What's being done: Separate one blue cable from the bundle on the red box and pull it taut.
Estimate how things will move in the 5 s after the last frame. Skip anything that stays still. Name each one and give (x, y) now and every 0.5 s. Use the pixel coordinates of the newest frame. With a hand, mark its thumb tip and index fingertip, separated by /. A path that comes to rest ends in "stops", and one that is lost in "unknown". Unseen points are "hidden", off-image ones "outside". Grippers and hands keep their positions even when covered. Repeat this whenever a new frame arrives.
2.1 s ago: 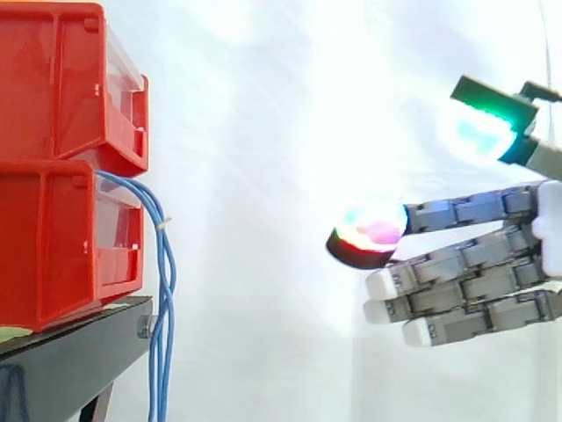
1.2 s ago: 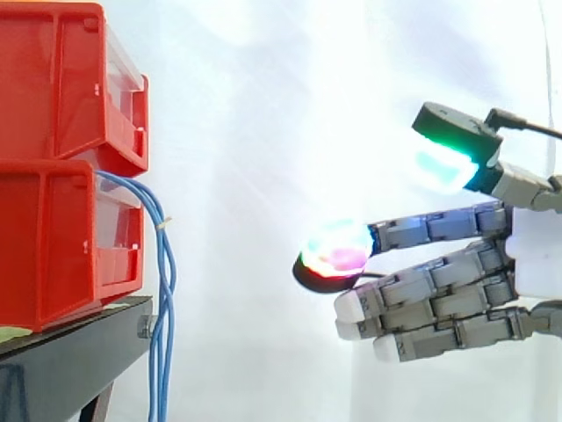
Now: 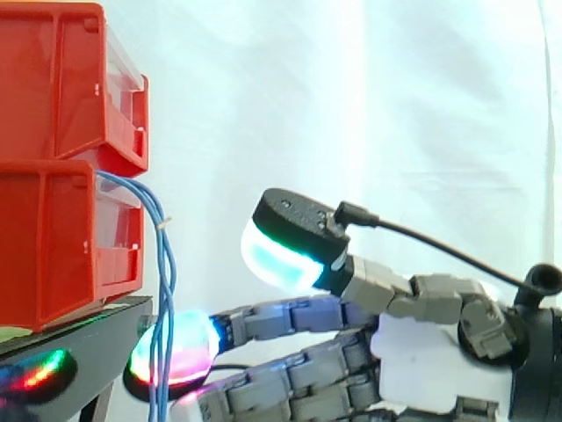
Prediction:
blue cable: (158, 277) (149, 277) (161, 277) (155, 277) (149, 278) (143, 279) (140, 280) (126, 277) (146, 280) (172, 273) (214, 231)
blue cable with tape tag: (153, 278) (148, 275) (177, 267) (166, 273) (154, 275) (143, 278) (137, 279) (119, 277) (142, 276) (169, 266) (209, 228)
blue cable: (156, 281) (142, 281) (154, 281) (145, 281) (141, 282) (137, 283) (134, 283) (121, 281) (135, 281) (158, 278) (205, 236)
five-fingered robot hand: (251, 253)/(140, 356) (219, 277)/(101, 396) (224, 244)/(124, 357) (254, 168)/(180, 268) (267, 228)/(190, 323) (281, 287)/(201, 378) (209, 378)/(132, 420) (135, 327)/(67, 420) (160, 281)/(76, 403) (180, 189)/(97, 315) (206, 121)/(138, 204)

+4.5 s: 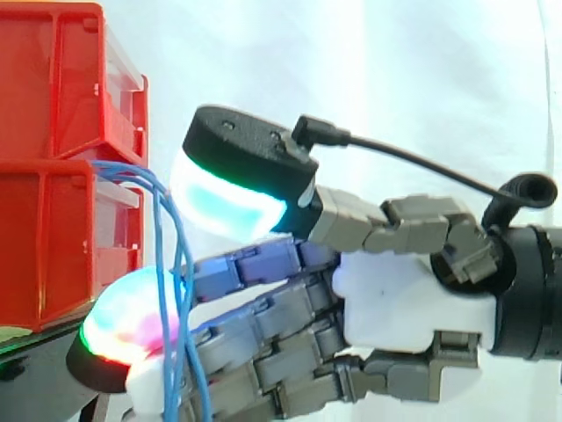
blue cable: (172, 273) (214, 231) (250, 206) (279, 204) (271, 211) (286, 229) (280, 215) (293, 216) (289, 217) (304, 217) (308, 217)
blue cable with tape tag: (169, 266) (209, 228) (246, 205) (276, 202) (266, 207) (281, 225) (275, 220) (290, 222) (282, 221) (268, 238) (238, 255)
blue cable: (158, 278) (205, 236) (243, 209) (267, 206) (261, 212) (280, 232) (276, 230) (284, 229) (281, 226) (296, 220) (286, 218)
five-fingered robot hand: (180, 189)/(97, 315) (206, 121)/(138, 204) (226, 73)/(177, 134) (237, 55)/(212, 125) (241, 86)/(220, 145) (256, 151)/(243, 198) (273, 151)/(247, 182) (262, 95)/(251, 180) (273, 129)/(260, 171) (288, 114)/(272, 163) (304, 126)/(280, 164)

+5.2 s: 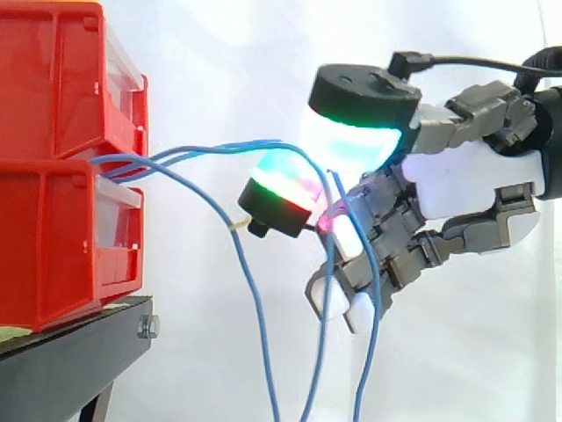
blue cable: (304, 218) (319, 220) (331, 232) (334, 254) (328, 269) (321, 291) (318, 294) (318, 268) (308, 253) (283, 246) (262, 250)
blue cable with tape tag: (223, 258) (173, 272) (148, 278) (156, 276) stops
blue cable: (272, 220) (204, 259) (164, 282) stops
five-fingered robot hand: (311, 141)/(281, 167) (308, 121)/(299, 166) (320, 137)/(317, 186) (344, 194)/(333, 238) (354, 233)/(345, 284) (370, 274)/(368, 331) (376, 286)/(376, 321) (366, 241)/(362, 277) (354, 183)/(347, 237) (335, 147)/(322, 211) (303, 169)/(290, 223)

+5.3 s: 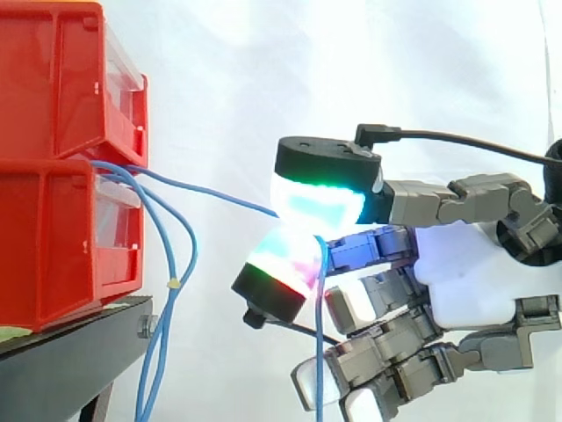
blue cable: (269, 257) (270, 275) (263, 286) (269, 268) (260, 260) (258, 253) (258, 245) (257, 239) (261, 232) (274, 236) (304, 251)
five-fingered robot hand: (281, 204)/(279, 244) (300, 239)/(300, 307) (326, 295)/(331, 347) (311, 251)/(315, 282) (296, 221)/(298, 251) (289, 190)/(286, 223) (283, 159)/(275, 197) (281, 136)/(269, 181) (283, 127)/(272, 182) (292, 147)/(287, 193) (329, 202)/(330, 243)

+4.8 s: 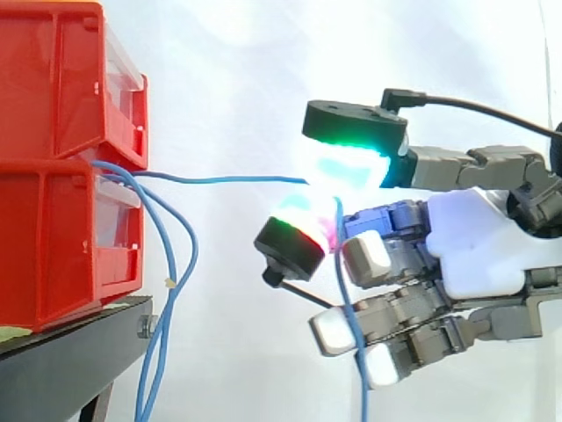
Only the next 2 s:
blue cable: (292, 241) (323, 266) stops
five-fingered robot hand: (307, 164)/(307, 207) (362, 258)/(364, 295) (365, 267)/(369, 302) stops

